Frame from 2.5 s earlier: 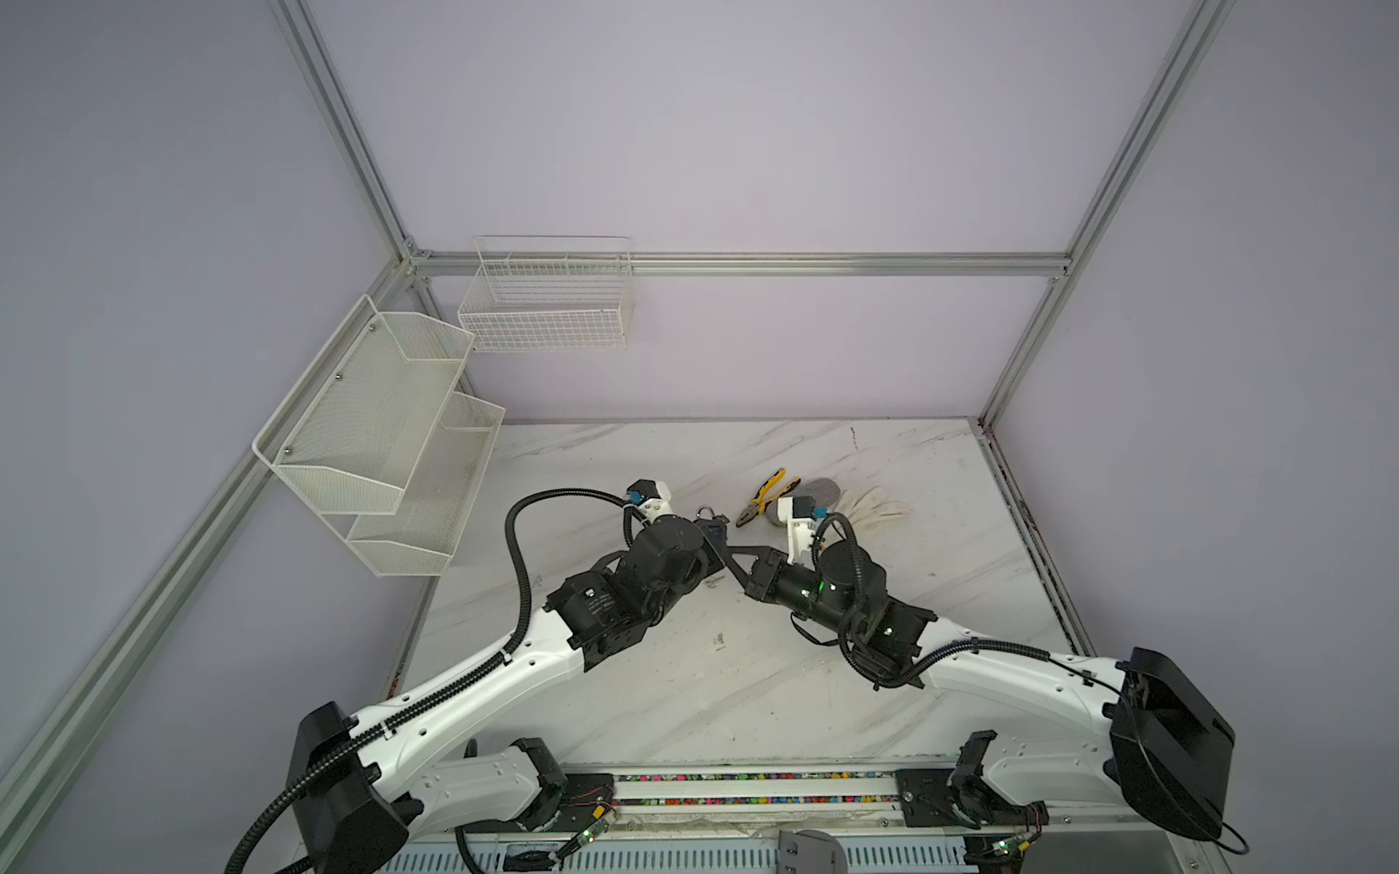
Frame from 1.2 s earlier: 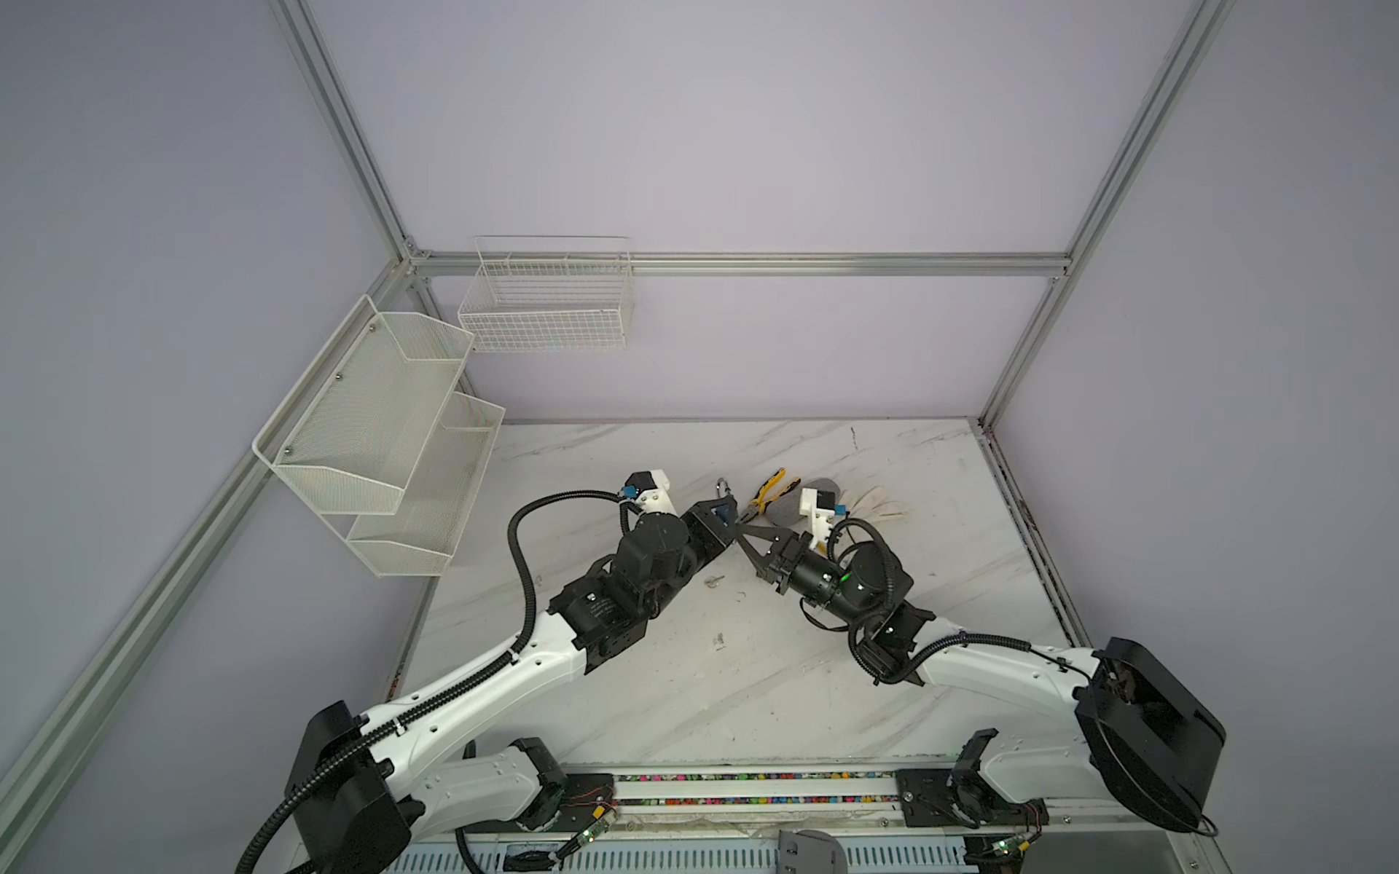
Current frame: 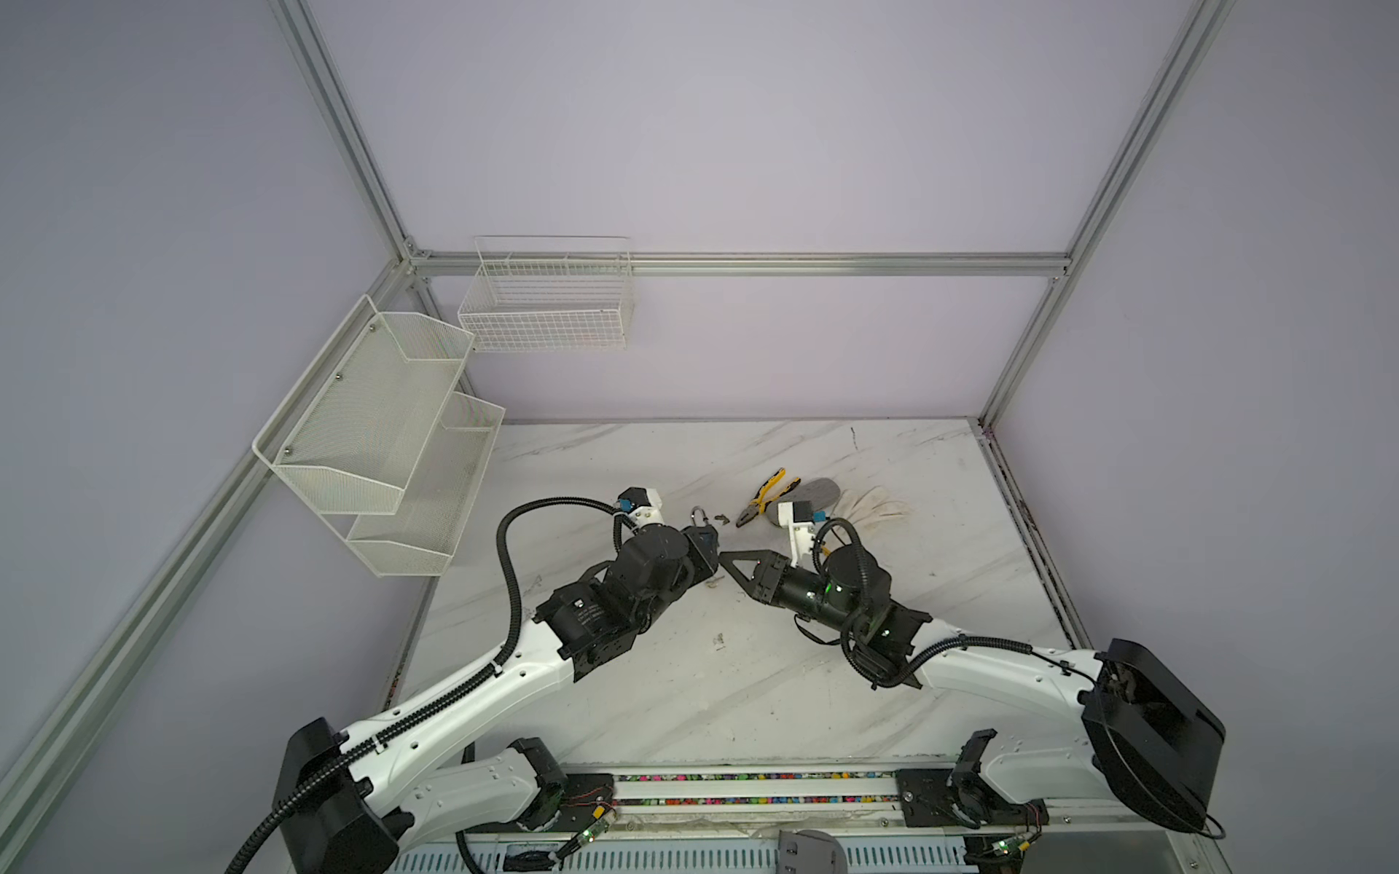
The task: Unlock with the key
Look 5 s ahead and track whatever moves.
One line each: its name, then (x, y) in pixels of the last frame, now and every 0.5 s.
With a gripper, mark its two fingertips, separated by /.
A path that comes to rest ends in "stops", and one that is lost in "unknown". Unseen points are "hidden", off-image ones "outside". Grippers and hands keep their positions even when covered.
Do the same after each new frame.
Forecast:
blue padlock: (699, 529) (692, 552) (688, 569) (694, 566) (689, 566) (689, 565) (687, 564) (688, 564) (691, 561) stops
robot's left gripper: (697, 542)/(714, 532) (678, 552)/(699, 548) (679, 576)/(698, 584) (682, 567)/(701, 576) (675, 566)/(695, 576) (675, 566)/(694, 575) (673, 564)/(693, 574) (671, 564)/(691, 573) (671, 560)/(691, 570) stops
robot's right gripper: (721, 556)/(725, 557) (732, 557)/(747, 560) (722, 532)/(752, 528) (702, 534)/(739, 528) (695, 535)/(732, 525) (689, 534)/(726, 523) (691, 535)/(730, 522) (692, 537)/(730, 522) (710, 535)/(747, 523) (701, 536)/(734, 526) (717, 531)/(749, 524)

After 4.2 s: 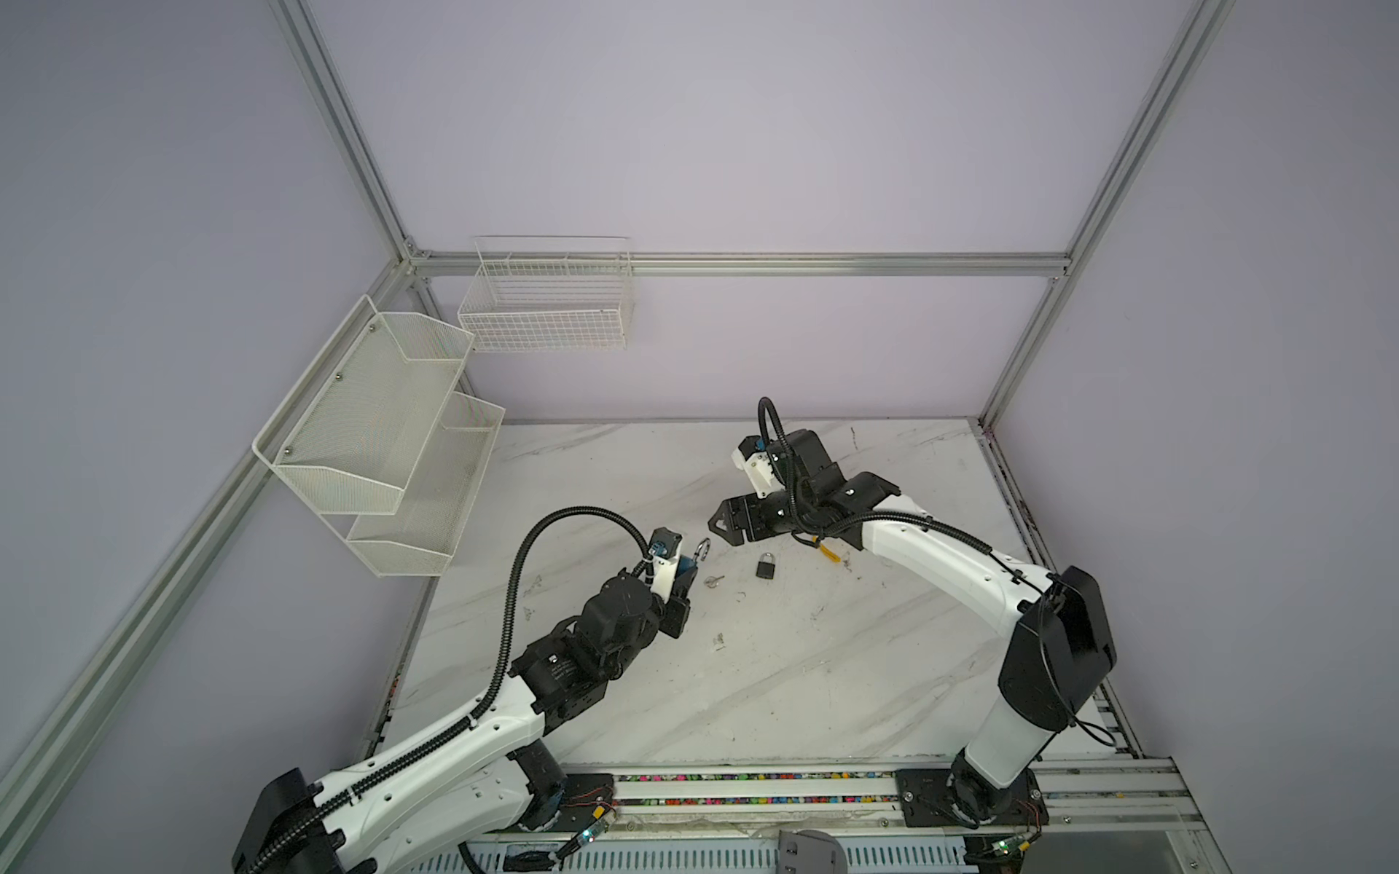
robot's left gripper: (674, 559)/(694, 569) (674, 550)/(695, 559) (680, 549)/(700, 560) (684, 545)/(704, 556) (685, 545)/(705, 556) (683, 544)/(703, 555) (682, 543)/(701, 555) (685, 545)/(704, 557) (686, 543)/(705, 557) (684, 539)/(703, 552) (682, 531)/(702, 544)

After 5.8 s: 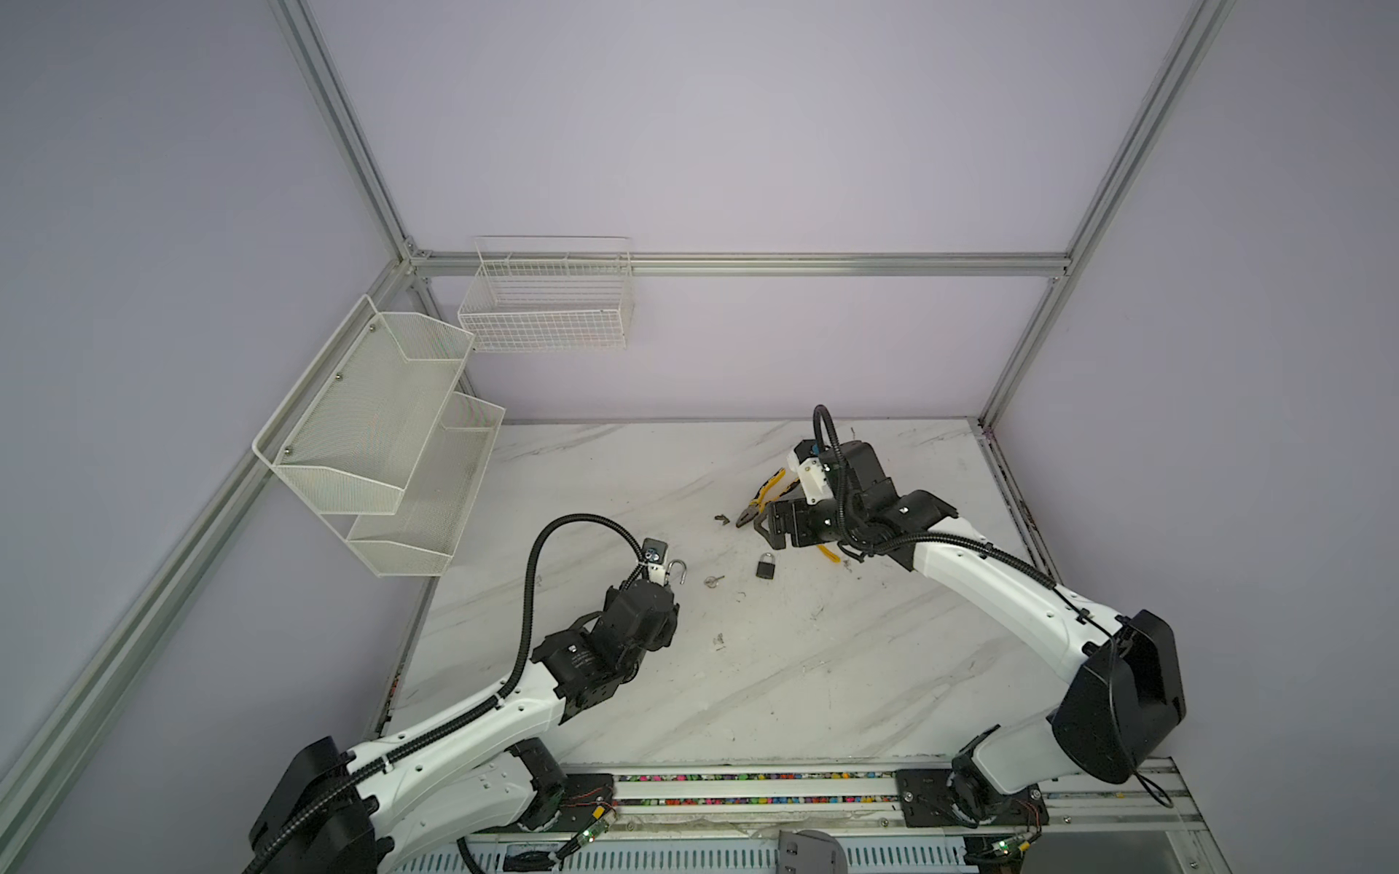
blue padlock: (671, 579) hidden hidden hidden (658, 634) stops
robot's left gripper: (646, 582)/(667, 588) (639, 628)/(659, 631) (641, 634)/(666, 635) (626, 606)/(665, 604) (616, 594)/(670, 586) (605, 587)/(661, 572) stops
robot's right gripper: (755, 525)/(800, 518) (755, 526)/(799, 523) (757, 524)/(801, 522) (720, 553)/(758, 542) (696, 574)/(725, 560) (687, 582)/(712, 568) (691, 590)/(711, 578) (693, 593)/(709, 584) (694, 590)/(706, 582) stops

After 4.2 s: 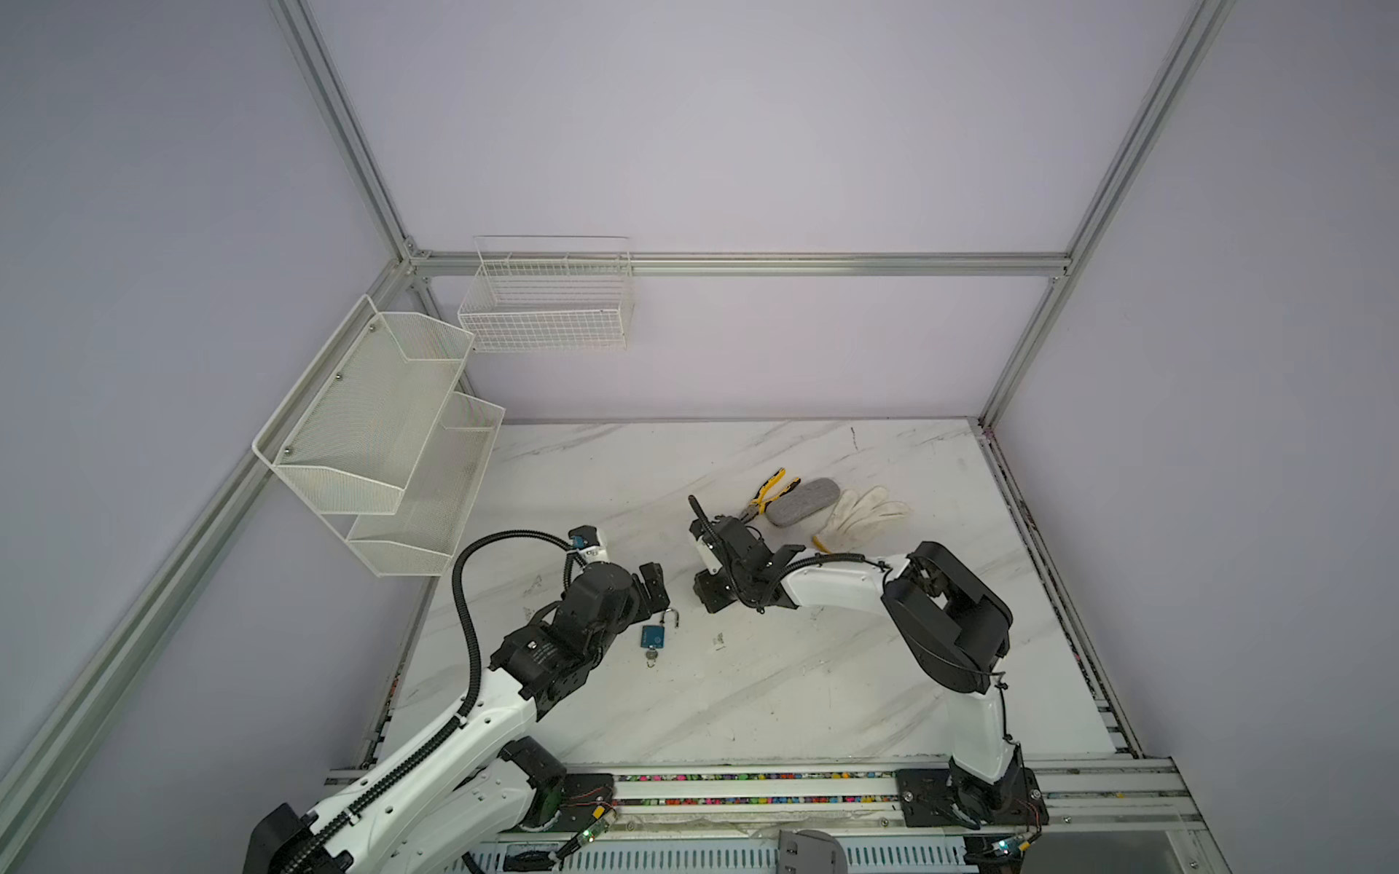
robot's left gripper: (605, 585)/(660, 568) (605, 586)/(659, 568) (607, 584)/(660, 564) (606, 579)/(658, 559) (620, 568)/(667, 549) (652, 553)/(679, 523) (684, 547)/(696, 505) (693, 536)/(694, 492) (687, 522)/(684, 490) (687, 517)/(684, 498) (690, 519)/(689, 502)
robot's right gripper: (693, 592)/(706, 585) (691, 593)/(700, 588) (693, 586)/(696, 584) (701, 551)/(704, 550) (718, 530)/(721, 529) (719, 533)/(721, 532) (696, 531)/(699, 530) (681, 527)/(684, 526) (692, 529)/(695, 528) (703, 524)/(706, 523) (706, 520)/(708, 519)

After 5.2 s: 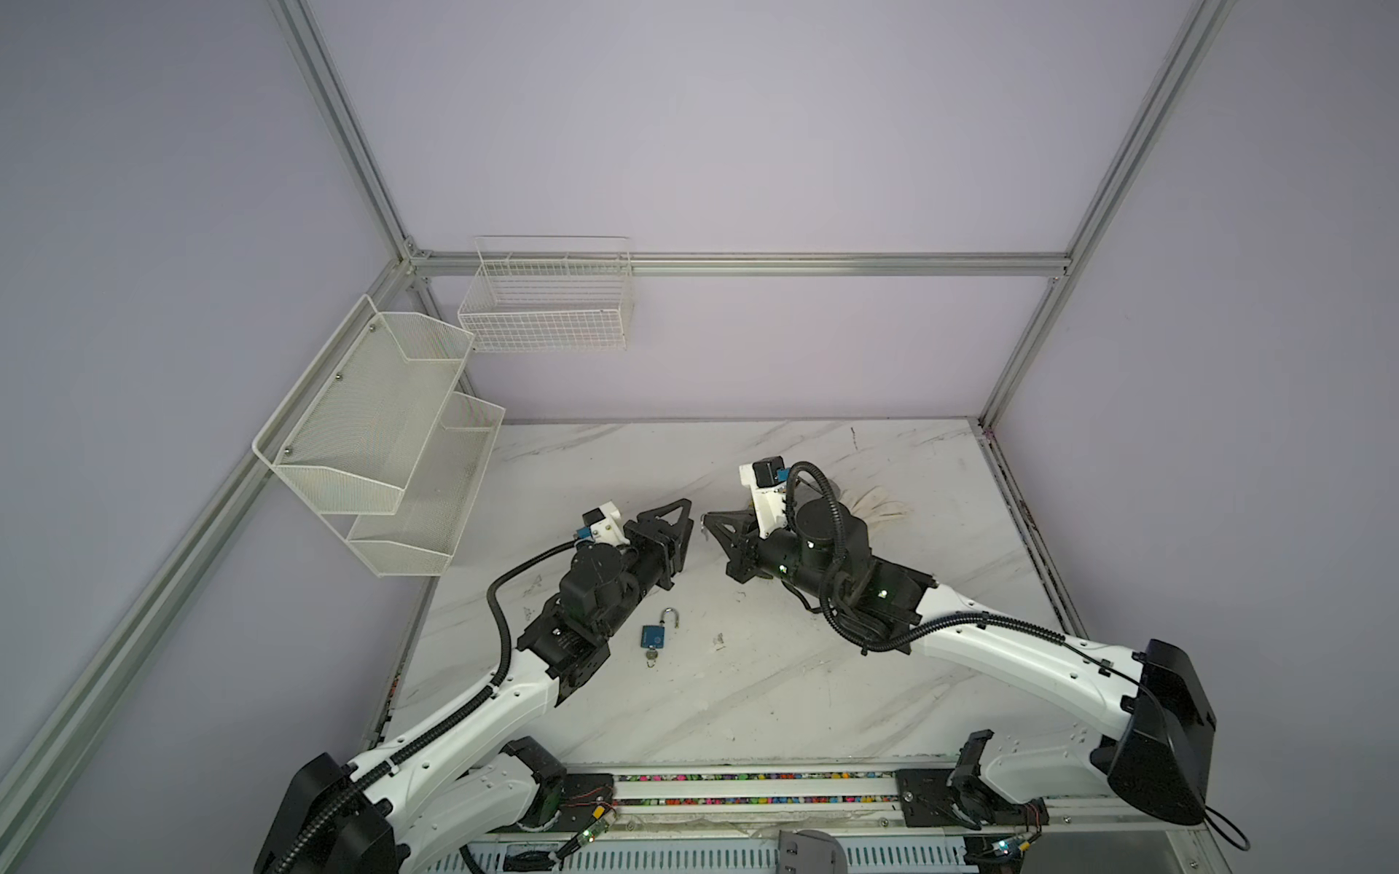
small silver key: (699, 520) (687, 514) (682, 516) (684, 518) (691, 511) (702, 518) (714, 524) (726, 531) (728, 525) (730, 523) (747, 518)
robot's left gripper: (690, 520)/(689, 501) (691, 523)/(687, 495) (691, 522)/(684, 491) (685, 512)/(680, 493) (683, 504)/(682, 502) (684, 503)/(683, 501) (700, 518)/(701, 517) (721, 508)/(722, 508) stops
robot's right gripper: (705, 520)/(707, 518) (688, 515)/(690, 513) (684, 517)/(686, 516) (691, 522)/(693, 521) (700, 512)/(702, 511) (699, 517)/(705, 513) (718, 515)/(733, 509) (735, 528)/(745, 528) (729, 534)/(733, 535) stops

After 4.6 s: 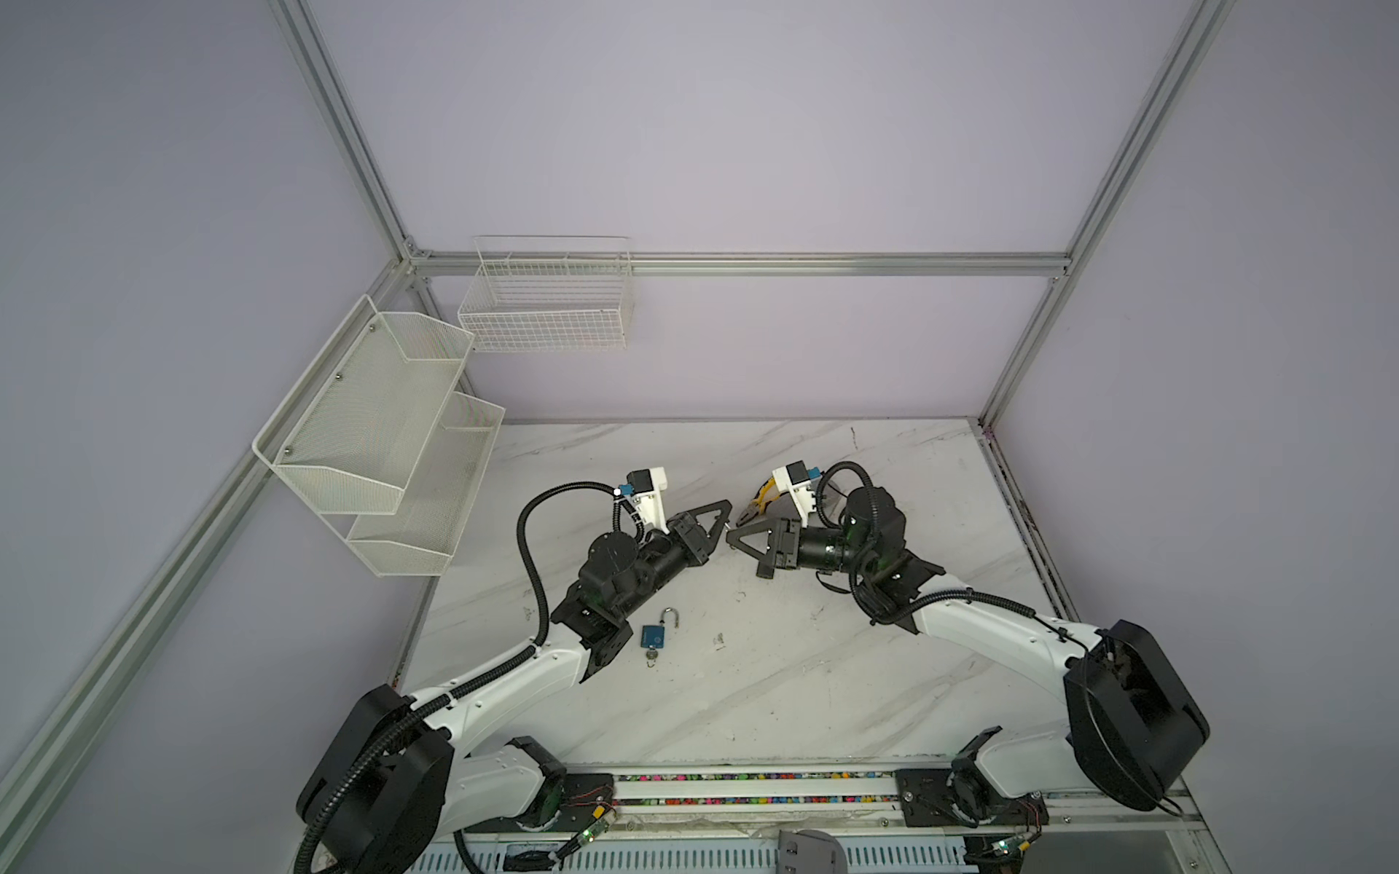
small silver key: (730, 522) (751, 517) (773, 512) (793, 523) (811, 536) (828, 548) (826, 548) (824, 547) (822, 546) (824, 546) (800, 555)
robot's left gripper: (729, 505)/(730, 505) (730, 503)/(731, 502) (704, 508)/(725, 502) (710, 538)/(742, 532) (737, 558)/(772, 559) (758, 565)/(791, 570) (755, 568)/(782, 573) (756, 565)/(778, 569) (754, 566)/(774, 569) (753, 568)/(768, 569) (721, 556)/(737, 552)
robot's right gripper: (728, 537)/(731, 538) (732, 533)/(733, 534) (766, 519)/(767, 520) (798, 538)/(800, 539) (831, 552)/(834, 554) (835, 555)/(838, 556) (834, 555)/(837, 557) (832, 556)/(835, 557) (829, 553)/(832, 554) (828, 552)/(831, 553) (811, 563)/(814, 563)

